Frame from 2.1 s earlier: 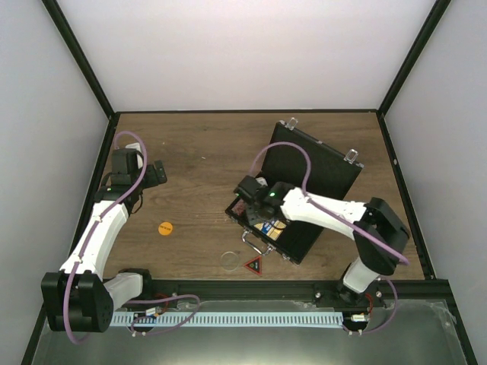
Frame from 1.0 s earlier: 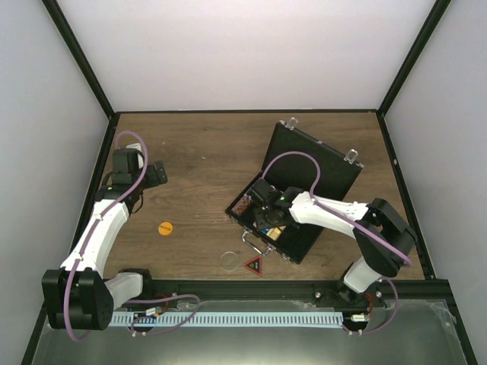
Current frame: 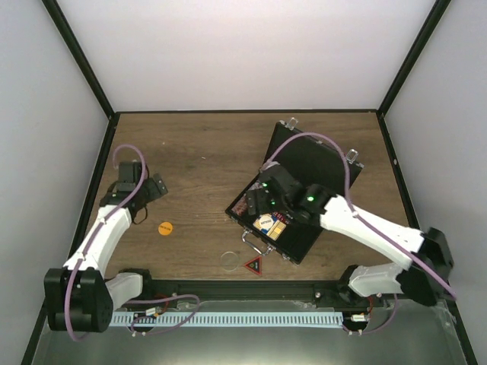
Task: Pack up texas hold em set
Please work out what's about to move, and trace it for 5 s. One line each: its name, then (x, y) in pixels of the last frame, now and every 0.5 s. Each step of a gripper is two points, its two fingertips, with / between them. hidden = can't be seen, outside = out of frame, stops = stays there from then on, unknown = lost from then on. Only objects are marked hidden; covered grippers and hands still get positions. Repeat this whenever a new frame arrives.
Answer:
orange round button: (165, 228) (165, 228) hidden hidden hidden hidden hidden (233, 233) hidden hidden hidden
robot's left gripper: (136, 194)/(161, 183) (148, 224)/(168, 212) (157, 231)/(174, 222) (158, 231)/(171, 224) (173, 225)/(184, 220) (210, 227)/(222, 227) (224, 232)/(239, 235) (191, 206)/(217, 205) (139, 168)/(166, 159) (134, 165)/(160, 160) (134, 164)/(160, 159)
robot's right gripper: (246, 198)/(274, 192) (265, 195)/(292, 191) (261, 198)/(287, 193) (260, 198)/(286, 194) (259, 199)/(285, 195) (258, 200)/(284, 197) (258, 202)/(284, 199) (249, 209)/(273, 204) (224, 240)/(245, 231) (221, 238)/(240, 229) (220, 239)/(238, 230)

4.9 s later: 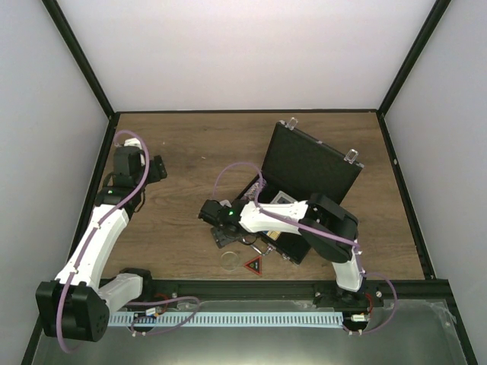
robot's right gripper: (221, 238)/(239, 230) (216, 241)/(233, 232) (218, 241)/(236, 232) (219, 240)/(235, 232) (221, 239)/(235, 232) (223, 237)/(236, 231) (224, 227)/(237, 221) (273, 205)/(287, 204) (281, 201)/(295, 201) (279, 204)/(293, 203) (278, 204)/(296, 203)

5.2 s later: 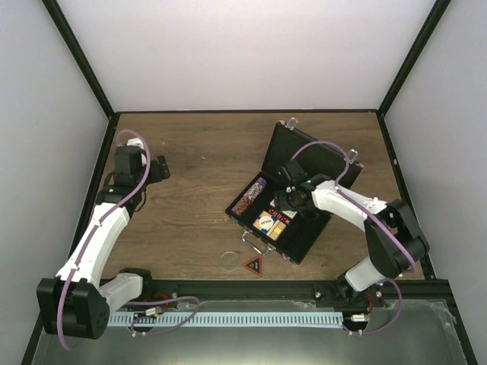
red and black triangular token: (254, 265) (254, 265) (254, 265) hidden hidden (254, 265) (254, 265) hidden hidden (274, 224) (275, 226)
robot's left gripper: (136, 164)/(164, 159) (143, 164)/(171, 161) (140, 149)/(168, 147) (136, 150)/(166, 148) (136, 151)/(165, 149) stops
robot's right gripper: (278, 204)/(299, 203) (269, 204)/(294, 204) (241, 267)/(269, 263) (240, 271)/(268, 270) (239, 268)/(264, 267) (242, 266)/(263, 265) (243, 266)/(261, 265) (238, 266)/(257, 263) (245, 233)/(264, 232) (262, 221)/(280, 221) (264, 225)/(282, 224)

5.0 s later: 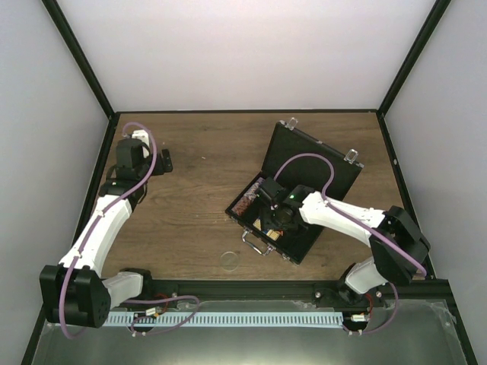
robot's right gripper: (264, 224)/(282, 224) (267, 232)/(285, 230) (266, 232)/(284, 230) (264, 230)/(281, 228) (263, 230)/(281, 227) (260, 228)/(282, 225) (264, 230)/(282, 230) (264, 233)/(283, 232) (262, 235)/(280, 235) (261, 237)/(279, 237) (265, 227)/(288, 227)

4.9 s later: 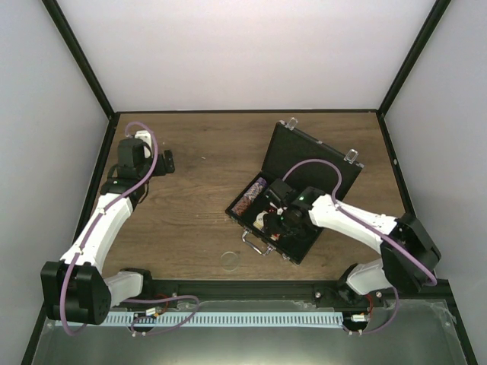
robot's right gripper: (265, 232)/(287, 232) (229, 245)/(255, 237) (218, 264)/(243, 252) (217, 265)/(239, 254) (221, 264)/(238, 256) (223, 251)/(241, 244) (265, 210)/(283, 209) (276, 198)/(293, 198) (276, 201)/(293, 200) (276, 201)/(294, 201) (275, 201)/(298, 200)

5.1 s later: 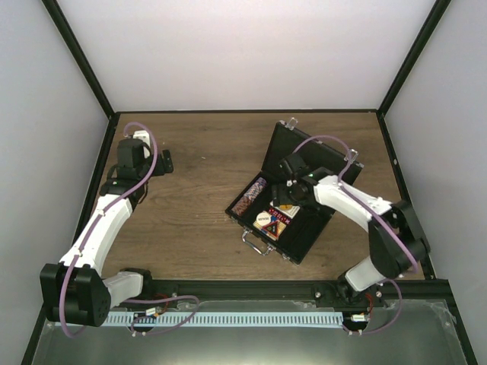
black poker case: (294, 192) (294, 192) (294, 192) (294, 192) (294, 193) (288, 200) (280, 213) stops
robot's left gripper: (140, 154)/(169, 153) (140, 154)/(169, 153) (140, 155)/(169, 153) (140, 155)/(169, 153) (141, 155)/(170, 153) (143, 155)/(171, 153) (143, 154)/(172, 153) (167, 155)/(190, 156) (205, 190)/(219, 190) (219, 212)/(229, 212) (224, 219)/(231, 218)
robot's right gripper: (275, 198)/(299, 198) (307, 160)/(337, 164) (335, 151)/(366, 159) (336, 147)/(364, 156) (324, 151)/(351, 156) (309, 159)/(330, 164) (300, 181)/(317, 188) (280, 195)/(299, 199) (254, 216)/(275, 216) (240, 217)/(262, 215) (243, 216)/(266, 215)

